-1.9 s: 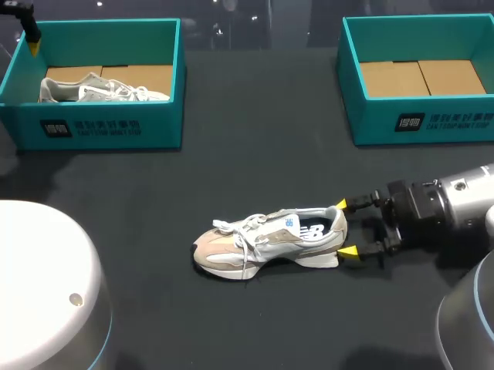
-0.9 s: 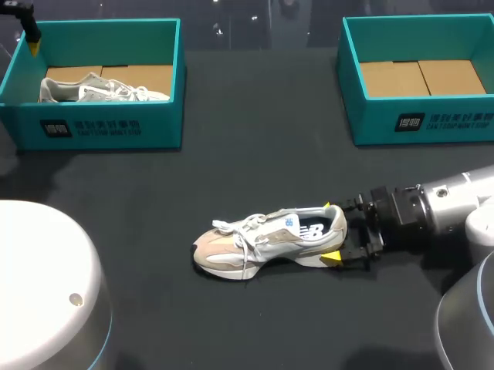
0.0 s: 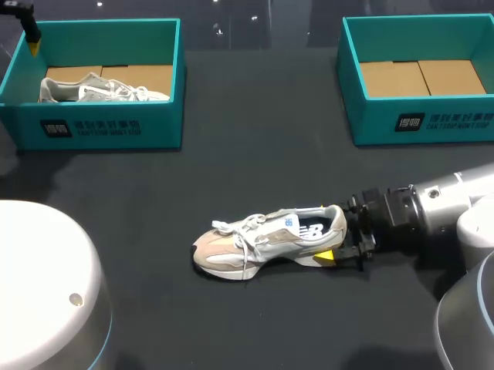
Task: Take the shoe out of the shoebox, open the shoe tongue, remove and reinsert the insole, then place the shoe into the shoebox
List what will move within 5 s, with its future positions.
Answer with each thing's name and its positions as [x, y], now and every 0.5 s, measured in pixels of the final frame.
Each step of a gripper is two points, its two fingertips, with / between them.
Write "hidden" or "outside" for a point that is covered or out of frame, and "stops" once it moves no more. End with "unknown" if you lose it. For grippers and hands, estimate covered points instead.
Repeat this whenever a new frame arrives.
robot's left gripper: [31, 53]/outside [31, 53]/outside [32, 52]/outside [51, 57]/[4, 66] [69, 67]/[23, 79] [73, 68]/[29, 83] [95, 85]/[63, 109] [106, 106]/[86, 136] [122, 136]/[113, 168] [131, 148]/[132, 179] [174, 180]/[202, 207]

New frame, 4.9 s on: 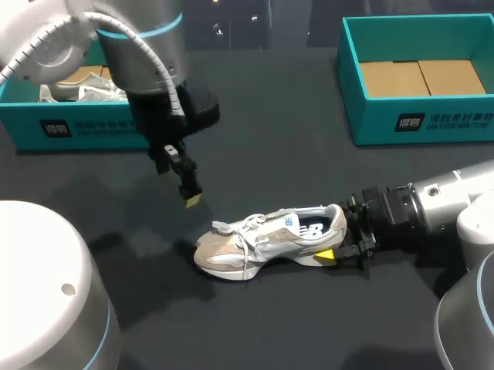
robot's left gripper: [165, 175]/[188, 204] [186, 183]/[227, 202] [211, 209]/[260, 216] [235, 211]/[284, 213] [249, 218]/[296, 218] [263, 219]/[305, 221] [277, 224]/[306, 227] [278, 225]/[297, 229] [275, 228]/[291, 235] [276, 230]/[284, 235] [275, 229]/[277, 229]

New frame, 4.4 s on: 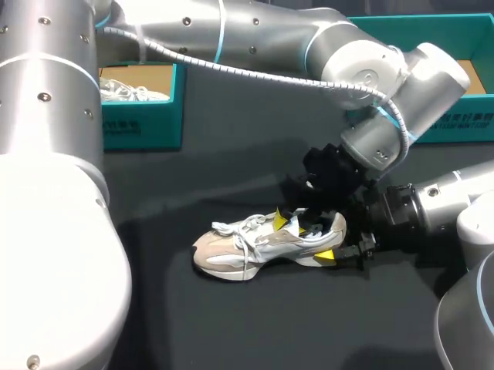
robot's left gripper: [275, 230]/[285, 235] [276, 231]/[278, 232] [261, 222]/[263, 223] [230, 225]/[232, 225] [214, 239]/[216, 239] [191, 248]/[208, 247] [197, 223]/[227, 224] [219, 184]/[245, 190] [254, 176]/[254, 176] [274, 184]/[274, 184] [283, 189]/[283, 189]

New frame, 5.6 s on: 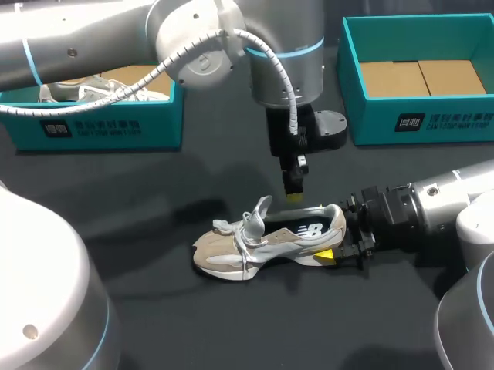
robot's left gripper: [294, 202]/[294, 202] [299, 210]/[299, 210] [302, 229]/[302, 229] [293, 241]/[293, 241] [285, 250]/[285, 250] [285, 247]/[287, 258] [285, 239]/[288, 251] [288, 237]/[289, 239] [284, 237]/[285, 238] [284, 228]/[284, 229] [284, 225]/[284, 226]

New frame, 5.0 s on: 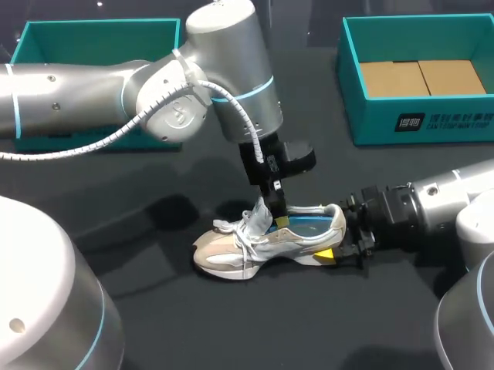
blue and black insole: [272, 233] [273, 224] [289, 220] [290, 222] [291, 223] [292, 223] [292, 223] [301, 214] [321, 200] [327, 182] [314, 162]
robot's left gripper: [284, 225]/[284, 226] [281, 215]/[281, 216] [301, 212]/[301, 213] [307, 203]/[314, 221] [313, 205]/[319, 225] [309, 210]/[315, 228] [307, 213]/[312, 227] [316, 215]/[317, 217] [338, 202]/[338, 204] [343, 189]/[344, 191] [344, 151]/[345, 152]

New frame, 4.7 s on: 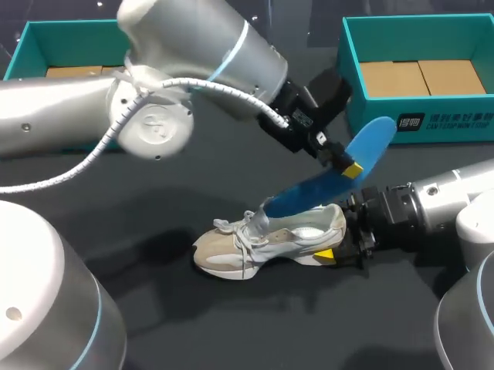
blue and black insole: [333, 173] [301, 155] [297, 144] [278, 149] [267, 163] [264, 174] stops
robot's left gripper: [356, 173]/[357, 174] [324, 145]/[325, 146] [321, 130]/[322, 131] [290, 125]/[290, 126] [281, 151]/[282, 153] [276, 159]/[276, 161] stops
robot's right gripper: [315, 257]/[309, 226] [315, 257]/[309, 226] [315, 257]/[309, 226] [315, 257]/[309, 226] [315, 257]/[309, 226] [315, 257]/[309, 226] [315, 257]/[309, 226] [330, 256]/[322, 222] [337, 251]/[330, 218] [336, 248]/[334, 213] [330, 247]/[329, 209]

